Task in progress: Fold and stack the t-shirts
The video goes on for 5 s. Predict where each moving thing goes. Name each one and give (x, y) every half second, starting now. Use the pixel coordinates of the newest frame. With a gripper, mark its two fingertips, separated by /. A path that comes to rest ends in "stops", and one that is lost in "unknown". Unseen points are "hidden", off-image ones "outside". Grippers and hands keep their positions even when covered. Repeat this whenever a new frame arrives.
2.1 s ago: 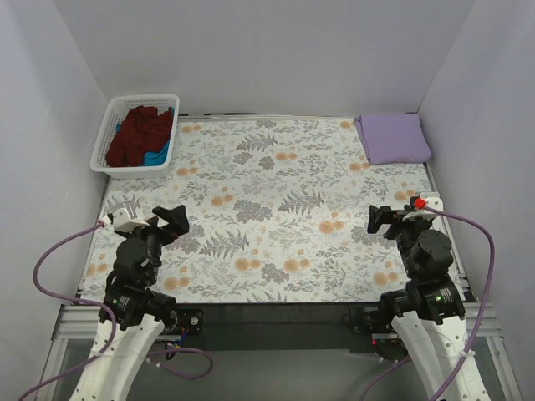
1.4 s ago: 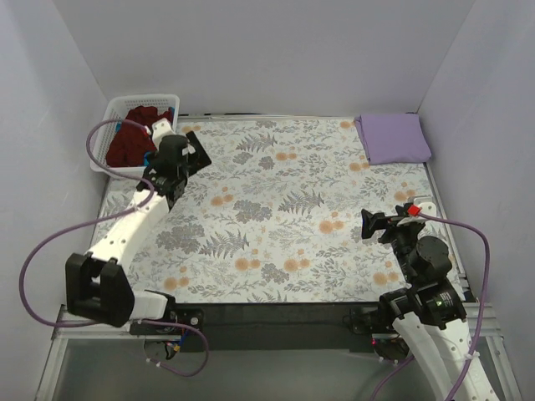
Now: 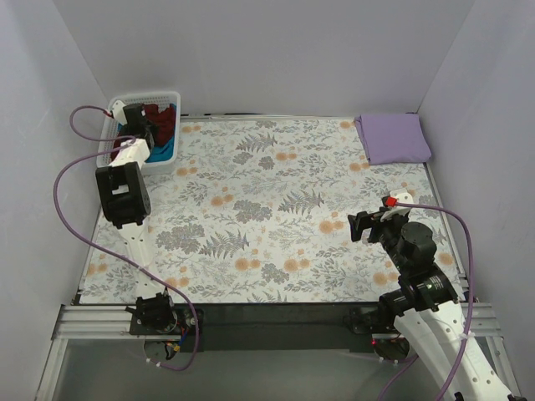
dark red t-shirt: (144, 129) (154, 109) (283, 120) (309, 173) (322, 230) (326, 246) (315, 250) (306, 255) (300, 240) (289, 211) (292, 210)
robot's left gripper: (151, 129)/(153, 128) (159, 69)/(160, 67) (271, 33)/(272, 33) (226, 177)/(234, 177) (195, 207)/(209, 203) (194, 211)/(209, 207) stops
robot's right gripper: (349, 215)/(377, 208) (349, 215)/(377, 207) (351, 214)/(380, 207) (350, 213)/(378, 205) (331, 228)/(355, 221) (322, 230)/(342, 223) (315, 243)/(315, 243) (303, 288)/(316, 278) (325, 251)/(343, 250) (302, 195)/(319, 192) (317, 188)/(334, 184)

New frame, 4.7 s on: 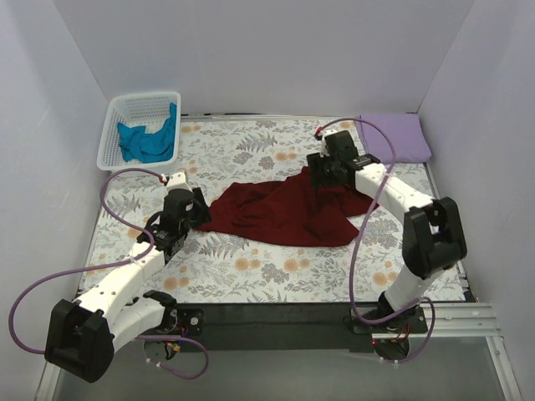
dark red t-shirt: (291, 211) (292, 209) (293, 209) (293, 209) (295, 209) (300, 214) stops
robot's left gripper: (193, 211)/(208, 207) (193, 211)/(208, 207) (194, 211)/(208, 207) (194, 211)/(209, 207) (194, 211)/(209, 207) (195, 212)/(209, 208) (196, 214)/(210, 210) (197, 214)/(212, 209) (198, 215)/(208, 211) (198, 222)/(207, 218) (193, 209)/(195, 208)
robot's right gripper: (312, 184)/(329, 180) (315, 207)/(331, 203) (323, 209)/(332, 207) (339, 214)/(339, 214) (347, 246)/(347, 246) (337, 275)/(342, 275) (333, 262)/(341, 261) (331, 262)/(339, 261) (330, 267)/(338, 265) stops

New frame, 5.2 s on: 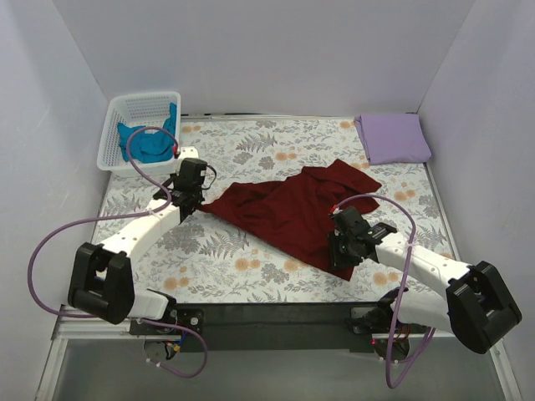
dark red t-shirt: (301, 214) (297, 211) (291, 216) (290, 217) (290, 217) (290, 217) (287, 219) (284, 220) (281, 221) (282, 224) (283, 227)
robot's left gripper: (187, 193)/(189, 193) (156, 182)/(159, 180) (150, 212)/(160, 203) (201, 210)/(216, 205) (215, 220)/(226, 217) (219, 223)/(221, 223) (202, 252)/(204, 251) (196, 255)/(211, 247) (194, 236)/(208, 229) (209, 260)/(222, 252) (219, 227)/(233, 221)
robot's right gripper: (331, 266)/(338, 266) (332, 266)/(339, 265) (334, 264)/(341, 264) (312, 245)/(318, 243) (313, 256)/(319, 255) (312, 255)/(319, 254) (312, 256)/(318, 255) (316, 256)/(323, 254) (331, 262)/(340, 262) (347, 269)/(354, 271) (332, 232)/(340, 233)

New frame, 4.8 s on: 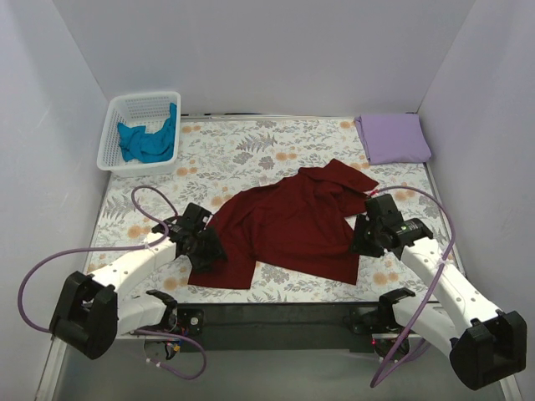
dark red t-shirt: (283, 227) (282, 227) (275, 233) (271, 240) (274, 246) (276, 252) (278, 255) (276, 249) (270, 240) stops
robot's left gripper: (214, 269)/(228, 260) (230, 206)/(243, 202) (238, 204)/(245, 202) (198, 245)/(205, 240) (202, 227)/(222, 217) (236, 212)/(257, 210) (257, 215)/(269, 214) (255, 214)/(257, 214) (207, 190)/(209, 189) (192, 188)/(196, 186) (189, 181)/(203, 175)
robot's right gripper: (349, 250)/(358, 252) (326, 227)/(333, 227) (331, 234)/(339, 236) (341, 245)/(349, 247) (338, 216)/(348, 217) (292, 204)/(301, 197) (282, 208)/(290, 201) (290, 204)/(291, 203) (327, 181)/(327, 181) (341, 178)/(348, 177) (345, 211)/(351, 212)

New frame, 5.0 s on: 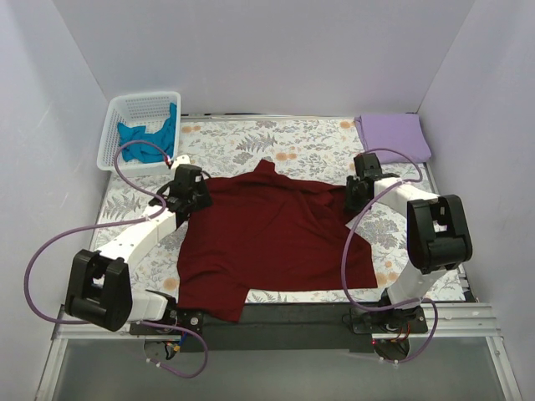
dark red t-shirt: (269, 237) (276, 235) (280, 235) (289, 236) (295, 237) (295, 239) (297, 250) (297, 257) (296, 258) (291, 251) (271, 217)
robot's left gripper: (193, 202)/(206, 198) (190, 202)/(204, 198) (190, 202)/(204, 198) (193, 203)/(206, 199) (220, 213)/(232, 210) (226, 237)/(237, 234) (222, 275)/(234, 270) (236, 189)/(247, 186) (261, 192)/(273, 191) (276, 191)/(278, 191) (245, 130)/(247, 130)
robot's right gripper: (345, 208)/(352, 210) (347, 161)/(353, 161) (347, 208)/(353, 209) (375, 218)/(381, 222) (326, 201)/(333, 201) (303, 227)/(309, 226) (308, 257)/(313, 256) (307, 263)/(313, 262) (304, 266)/(309, 265) (304, 266)/(309, 265) (305, 252)/(311, 251)

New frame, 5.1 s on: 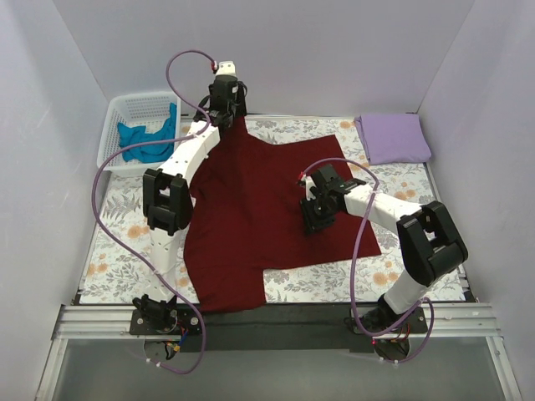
dark red t-shirt: (267, 211) (268, 211) (272, 213) (278, 218) (278, 218) (277, 208) (278, 196) (278, 196) (280, 195) stops
robot's left gripper: (227, 107)/(241, 106) (216, 159)/(238, 157) (195, 186)/(219, 180) (194, 199)/(217, 192) (198, 185)/(217, 178) (199, 173)/(217, 166) (202, 163)/(221, 156) (208, 206)/(223, 201) (228, 252)/(242, 247) (244, 261)/(259, 256) (198, 229)/(216, 216)
robot's right gripper: (305, 234)/(311, 232) (327, 210)/(334, 210) (337, 217)/(343, 219) (346, 223)/(353, 224) (333, 186)/(341, 188) (335, 173)/(343, 175) (334, 163)/(343, 166) (302, 202)/(310, 200) (305, 237)/(312, 234) (309, 239)/(316, 237) (310, 239)/(318, 236)

